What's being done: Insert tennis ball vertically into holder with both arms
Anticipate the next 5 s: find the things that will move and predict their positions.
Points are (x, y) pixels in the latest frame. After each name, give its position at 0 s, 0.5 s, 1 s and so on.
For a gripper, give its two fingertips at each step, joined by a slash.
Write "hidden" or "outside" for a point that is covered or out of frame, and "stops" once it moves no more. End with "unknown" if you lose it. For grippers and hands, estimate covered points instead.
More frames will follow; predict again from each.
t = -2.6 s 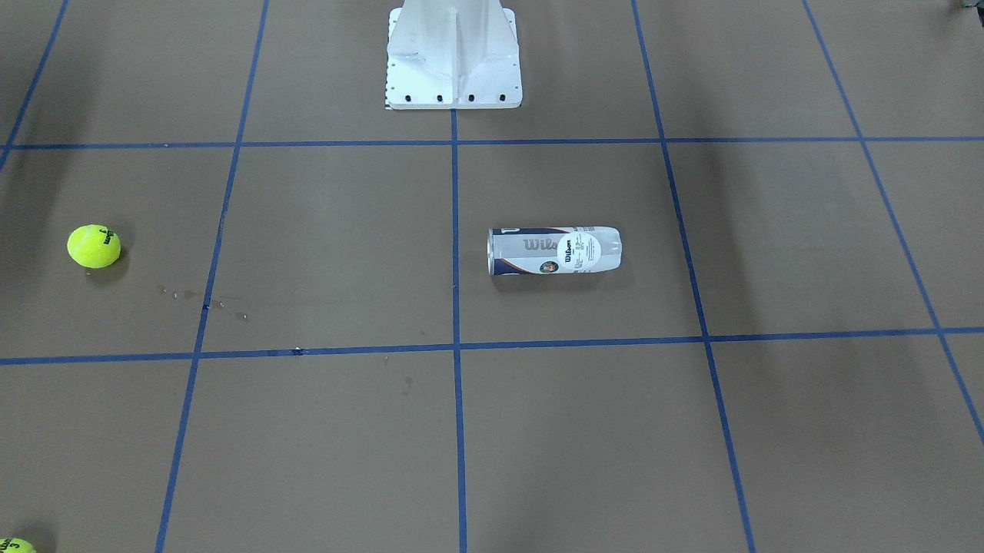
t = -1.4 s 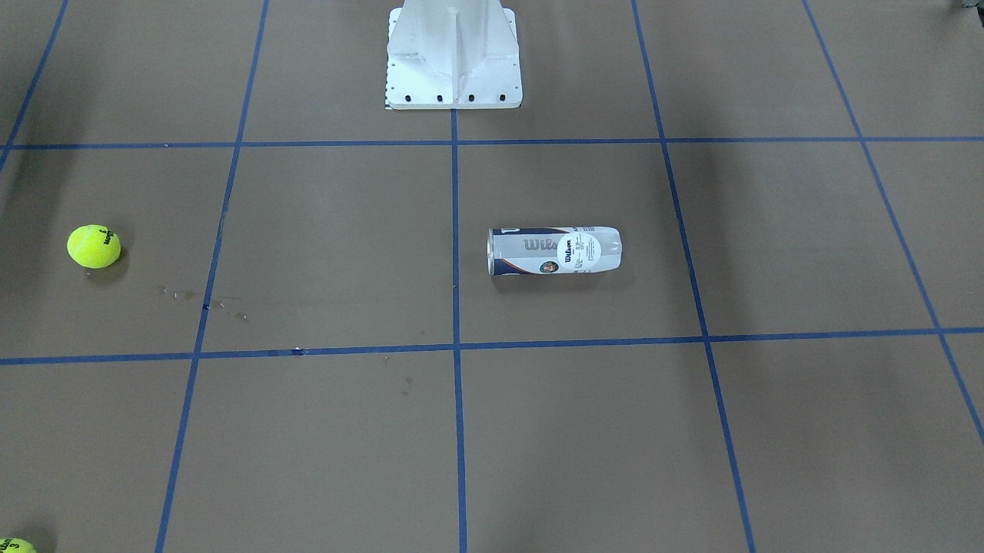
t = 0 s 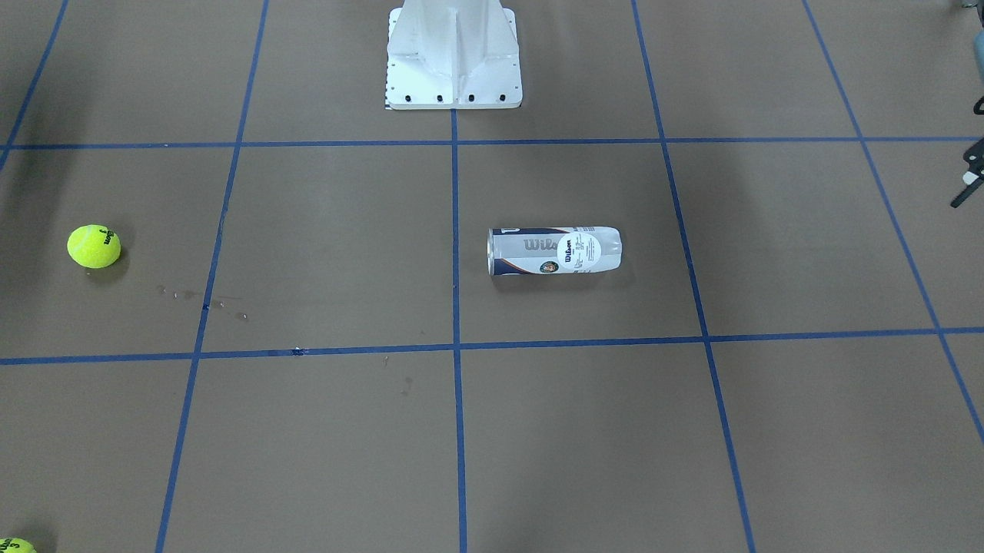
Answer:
robot's left gripper: outside/(954, 209) (862, 264)/(807, 209) (698, 262)/(668, 203) (587, 249)/(570, 189) (548, 244)/(538, 186) (513, 265)/(507, 211) (507, 278)/(505, 226) (504, 273)/(503, 224) (503, 273)/(501, 224) stops

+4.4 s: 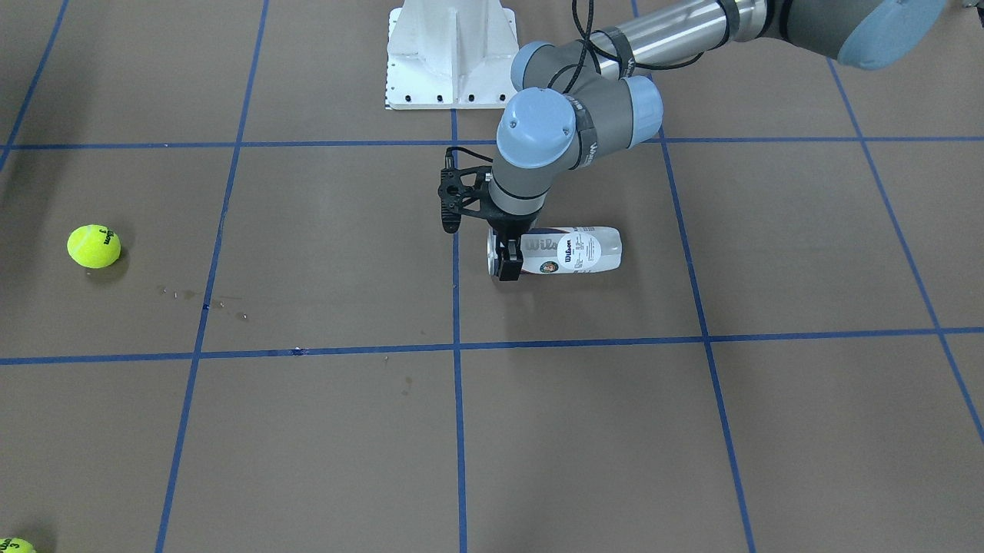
clear Wilson tennis ball can: (553, 250) (553, 250) (553, 249) (545, 244) (527, 232) (503, 220) (452, 203) (416, 185) (407, 180) (423, 200) (436, 212)
robot's left gripper: (503, 274)/(500, 226) (501, 275)/(498, 228) (496, 285)/(494, 239) (493, 281)/(491, 242) (477, 270)/(476, 231) (431, 244)/(428, 204) (385, 221)/(381, 177) (374, 187)/(373, 142) (363, 168)/(359, 124) (398, 196)/(380, 151) (438, 223)/(417, 181)

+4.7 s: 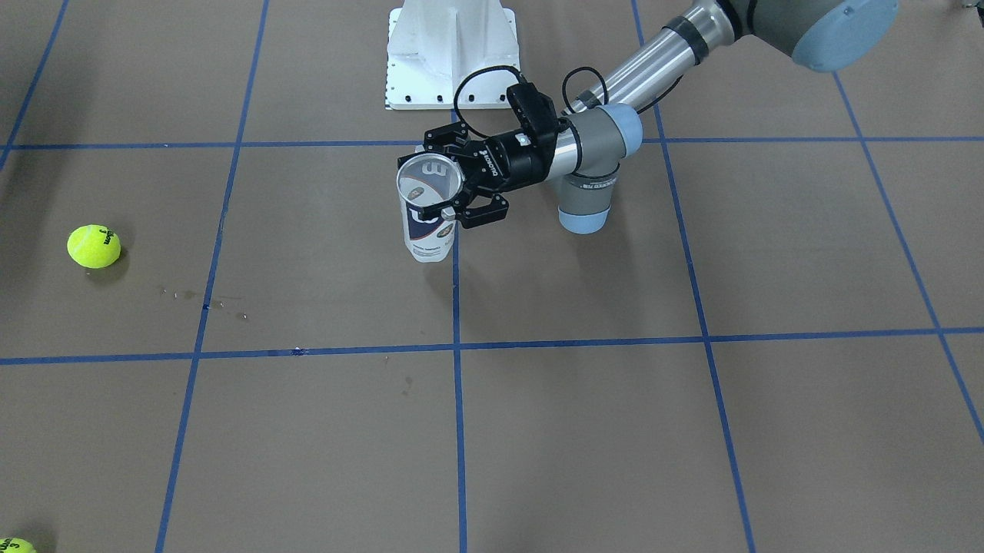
clear Wilson tennis ball can: (429, 207) (441, 215) (449, 220) stops
robot's left gripper: (418, 211)/(398, 167) (441, 226)/(420, 184) (443, 229)/(422, 188) stops
robot's right gripper: outside outside outside outside outside outside outside outside (85, 237)/(29, 237) (118, 249)/(63, 249) (124, 249)/(69, 251)

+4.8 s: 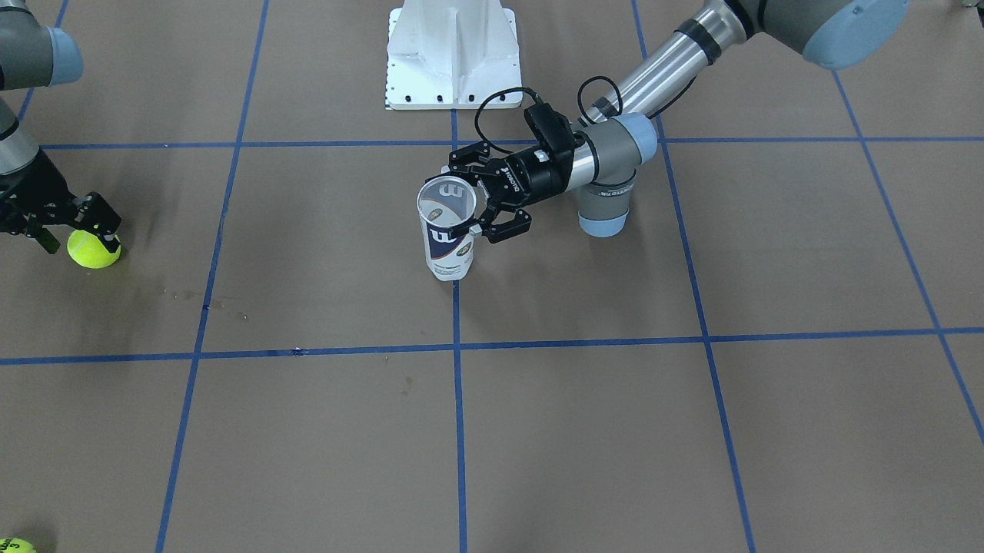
yellow tennis ball: (94, 246) (101, 246) (109, 246) (173, 237) (259, 226) (325, 216) (369, 208) (414, 200) (443, 196) stops
robot's right gripper: (121, 251)/(66, 252) (125, 250)/(73, 251) (134, 251)/(97, 254) (199, 281)/(161, 282) (301, 246)/(262, 242) (393, 193)/(354, 186) (440, 175)/(402, 168) (457, 179)/(418, 171) (461, 180)/(407, 169) (455, 181)/(395, 170) (393, 212)/(330, 198)

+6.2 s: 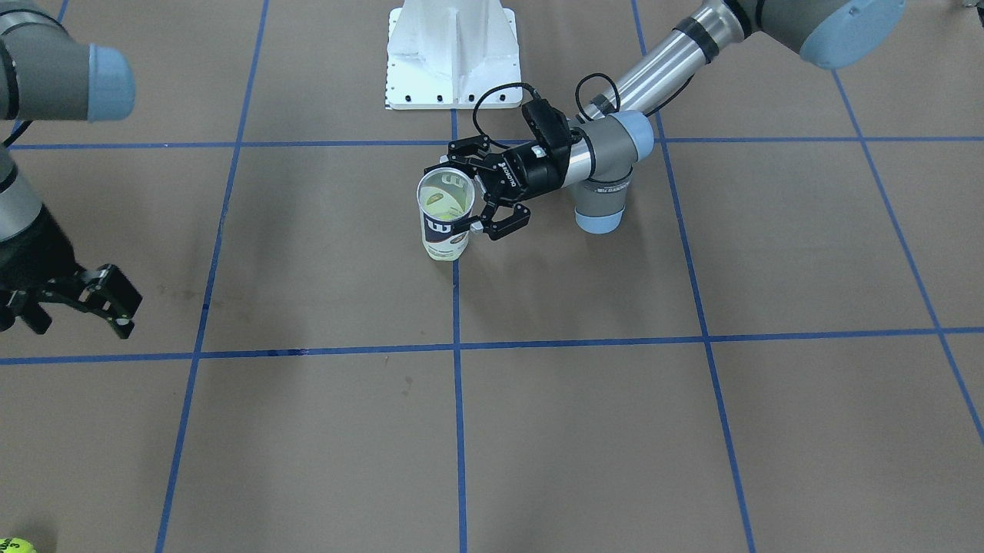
yellow tennis ball: (12, 551) (12, 551) (12, 551) (12, 551) (12, 551) (12, 551) (11, 551) (7, 550) (3, 549) (18, 516) (51, 451)
robot's right gripper: (119, 342)/(43, 341) (35, 401)/outside (2, 484)/outside (12, 545)/outside outside outside outside outside outside (60, 487)/(9, 485) (106, 400)/(55, 397)

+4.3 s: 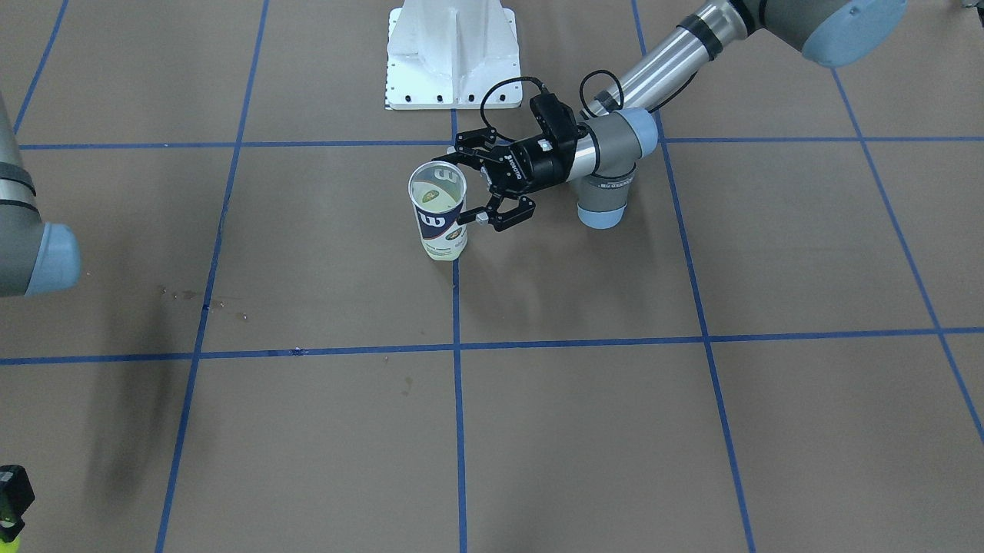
yellow tennis ball: (2, 548) (35, 483) (68, 418) (114, 368) (168, 322) (282, 238) (371, 190) (419, 162) (424, 162) (440, 201) (441, 207)
robot's right gripper: (29, 529)/outside (88, 435)/(37, 432) (119, 389)/(67, 385) (165, 359)/(116, 357) (244, 274)/(197, 273) (341, 209)/(298, 210) (421, 167)/(379, 168) (447, 151)/(405, 153) (451, 149)/(409, 152) (466, 140)/(403, 144) (462, 137)/(400, 141)

